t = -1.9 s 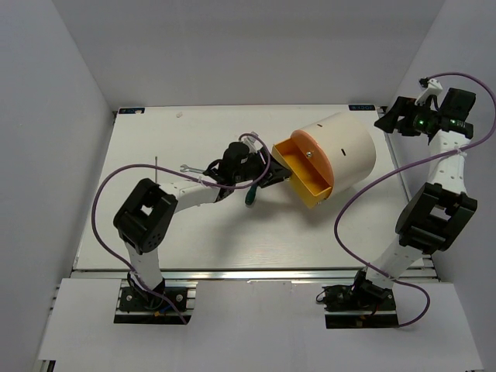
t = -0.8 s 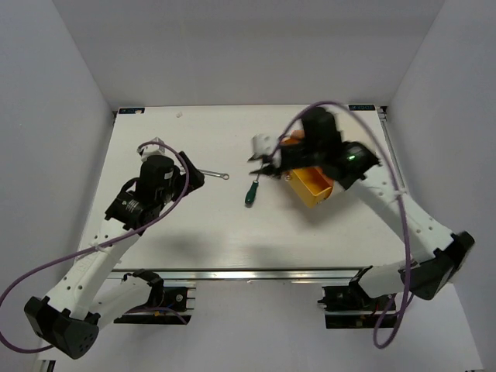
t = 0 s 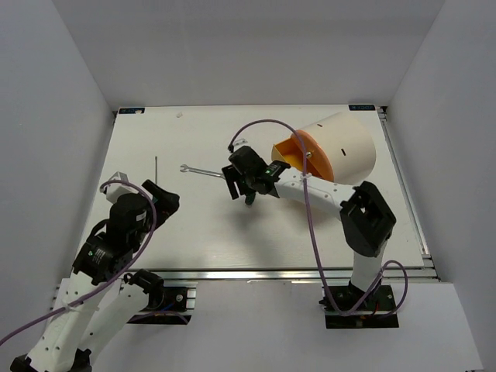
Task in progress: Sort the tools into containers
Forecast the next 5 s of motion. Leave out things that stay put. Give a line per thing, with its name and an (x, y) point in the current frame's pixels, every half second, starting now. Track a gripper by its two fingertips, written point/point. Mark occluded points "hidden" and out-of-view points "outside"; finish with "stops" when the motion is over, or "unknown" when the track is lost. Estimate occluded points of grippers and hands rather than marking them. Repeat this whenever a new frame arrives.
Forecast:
green-handled screwdriver: (255, 185) (255, 185) (253, 186) (245, 187) (242, 159) (276, 157) (297, 165) (304, 167) stops
robot's left gripper: (156, 212)/(176, 196) (152, 214)/(172, 197) (148, 212)/(169, 195) (148, 213)/(168, 196) (150, 206)/(171, 191) (157, 203)/(178, 189) (160, 201)/(182, 188) (163, 201)/(185, 188) (141, 199)/(160, 189) (144, 203)/(164, 197) (153, 201)/(161, 199)
robot's right gripper: (234, 191)/(252, 183) (241, 189)/(260, 185) (246, 190)/(261, 189) (245, 192)/(250, 191) (236, 167)/(240, 163) (285, 162)/(289, 157) (302, 170)/(306, 166) (300, 170)/(305, 164) (287, 175)/(294, 155) (295, 173)/(304, 153) (300, 170)/(311, 151)

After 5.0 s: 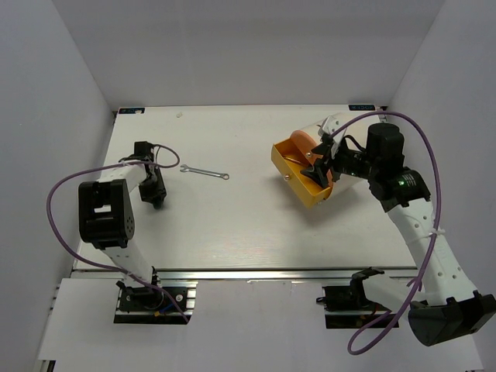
long green-handled screwdriver: (156, 186) (198, 158) (241, 152) (268, 162) (280, 169) (292, 168) (302, 168) (310, 176) (312, 178) (312, 178) hidden
robot's left gripper: (153, 201)/(161, 199) (189, 173)/(195, 169) (247, 179)/(252, 173) (265, 181)/(269, 173) (278, 188)/(282, 179) (291, 183)/(295, 175) (300, 173)/(305, 164) (306, 168)/(314, 156) (277, 161)/(279, 159) (266, 188)/(272, 184) (283, 181)/(289, 178)
robot's right gripper: (301, 170)/(311, 151) (306, 166)/(318, 148) (318, 153)/(333, 136) (328, 146)/(345, 131) (335, 144)/(353, 130) (336, 147)/(354, 132) (336, 149)/(355, 135) (337, 149)/(355, 135) (344, 143)/(349, 139) (364, 113)/(384, 111) (355, 129)/(363, 129)

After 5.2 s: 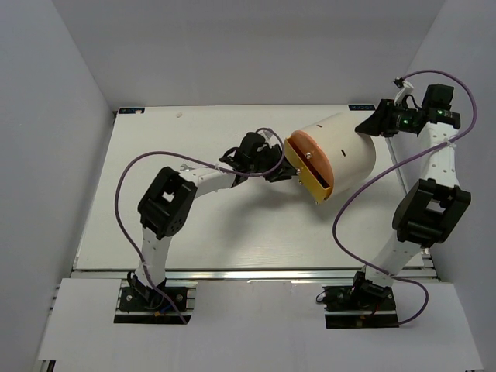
grey-green drawer: (315, 176) (315, 176) (316, 175) (316, 175) (315, 176) (302, 182) (299, 185) stops
robot's left gripper: (292, 176)/(298, 173) (298, 174)/(300, 173) (297, 180)/(303, 176) (300, 183)/(305, 180) (302, 183)/(304, 181) (282, 196)/(285, 195) (269, 199)/(279, 194) (228, 180)/(228, 179) (179, 208)/(192, 196) (162, 228)/(174, 213) (160, 232)/(173, 217)
robot's right gripper: (355, 129)/(361, 129) (355, 130)/(363, 130) (355, 131)/(363, 130) (355, 131)/(363, 131) (356, 132)/(365, 131) (357, 132)/(366, 132) (361, 129)/(378, 127) (354, 110)/(372, 94) (219, 166)/(222, 155) (203, 179)/(210, 168) (207, 177)/(214, 168)

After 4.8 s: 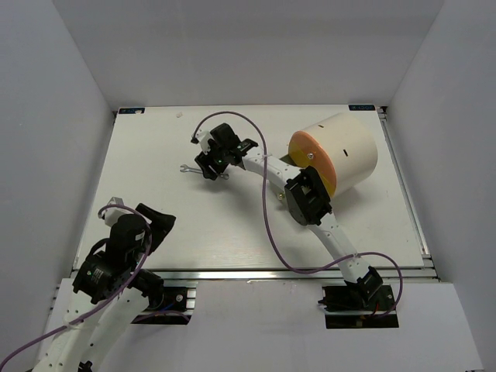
silver wrench: (205, 172) (205, 172) (218, 197) (227, 205) (228, 205) (227, 207) (230, 208) (235, 215) (236, 211) (246, 196) (274, 173)
robot's left gripper: (160, 232)/(173, 217) (160, 233)/(173, 217) (159, 232)/(170, 217) (161, 231)/(173, 216) (159, 234)/(170, 218) (159, 234)/(171, 218) (159, 234)/(171, 218) (161, 230)/(172, 215) (163, 229)/(174, 214) (168, 225)/(180, 210) (177, 220)/(190, 206)
robot's right gripper: (205, 177)/(213, 166) (210, 176)/(213, 171) (224, 197)/(225, 195) (227, 207)/(229, 198) (220, 210)/(222, 201) (226, 210)/(228, 203) (228, 208)/(228, 207) (235, 218)/(235, 217) (233, 213)/(233, 212) (239, 197)/(240, 196) (272, 173)/(273, 172)

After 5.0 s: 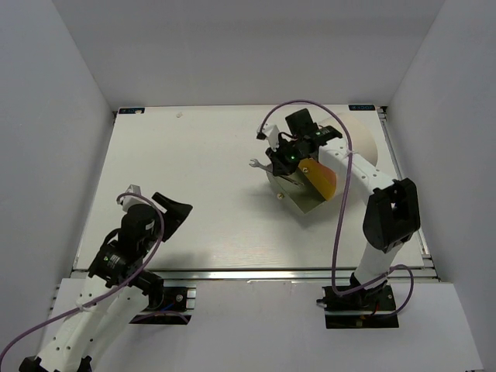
silver wrench: (274, 173) (291, 183) (295, 186) (300, 185) (300, 185) hidden hidden hidden hidden hidden hidden
grey-green drawer: (298, 185) (298, 185) (298, 185) (298, 185) (298, 185) (307, 180) (314, 177) (312, 177) (312, 177) (314, 177) (318, 176)
robot's left gripper: (178, 219)/(190, 206) (182, 219)/(194, 206) (191, 214)/(201, 203) (233, 207)/(233, 207) (267, 206)/(273, 203) (285, 192)/(291, 189) (299, 184)/(304, 181) (270, 185)/(281, 179) (273, 179)/(275, 179) (293, 184)/(297, 182) (295, 187)/(299, 185)
robot's right gripper: (274, 174)/(274, 172) (289, 181)/(290, 180) (291, 181)/(294, 176) (286, 151)/(286, 150) (350, 112)/(370, 110) (351, 122)/(357, 122) (353, 122)/(357, 122) (371, 121)/(390, 121) (376, 120)/(399, 116) (366, 134)/(386, 131) (364, 134)/(384, 130)

